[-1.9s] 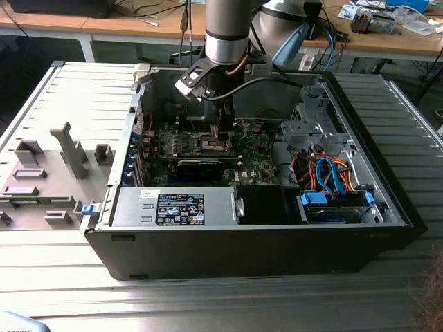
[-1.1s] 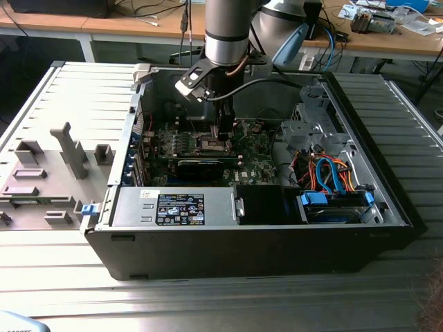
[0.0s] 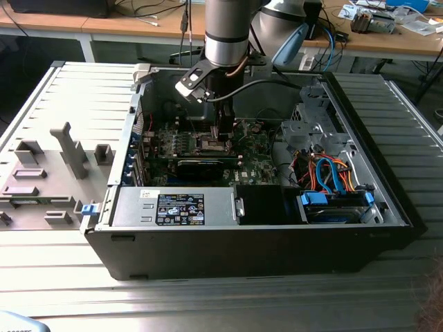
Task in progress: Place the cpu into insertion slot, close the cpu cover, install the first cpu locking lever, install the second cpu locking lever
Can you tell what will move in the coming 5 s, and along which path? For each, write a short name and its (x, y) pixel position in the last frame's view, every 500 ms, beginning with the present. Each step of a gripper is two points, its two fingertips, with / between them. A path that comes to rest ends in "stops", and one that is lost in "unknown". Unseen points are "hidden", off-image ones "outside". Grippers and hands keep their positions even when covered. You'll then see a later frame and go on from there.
gripper: (223, 141)/(221, 128) (223, 141)/(221, 128) (223, 141)/(221, 129) (223, 142)/(221, 129) (223, 142)/(221, 129) (217, 144)/(215, 131) (214, 147)/(213, 135) stops

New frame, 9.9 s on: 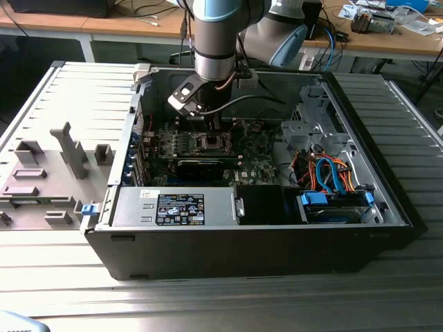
gripper: (213, 143)/(213, 143) (213, 141)/(213, 141) (213, 139)/(213, 138) (213, 136)/(213, 136) (213, 133)/(213, 133) (213, 132)/(213, 131) (213, 130)/(213, 130) (213, 129)/(213, 129) (213, 127)/(213, 127) stops

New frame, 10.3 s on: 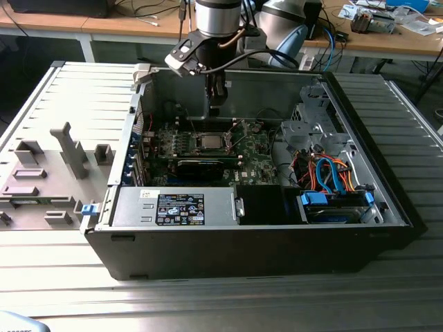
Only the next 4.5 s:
gripper: (214, 116)/(214, 116) (214, 116)/(214, 116) (214, 115)/(214, 115) (215, 115)/(215, 115) (216, 115)/(216, 115) (218, 115)/(218, 115) (220, 115)/(220, 115) (221, 115)/(221, 115) (224, 115)/(224, 115) (225, 116)/(225, 115)

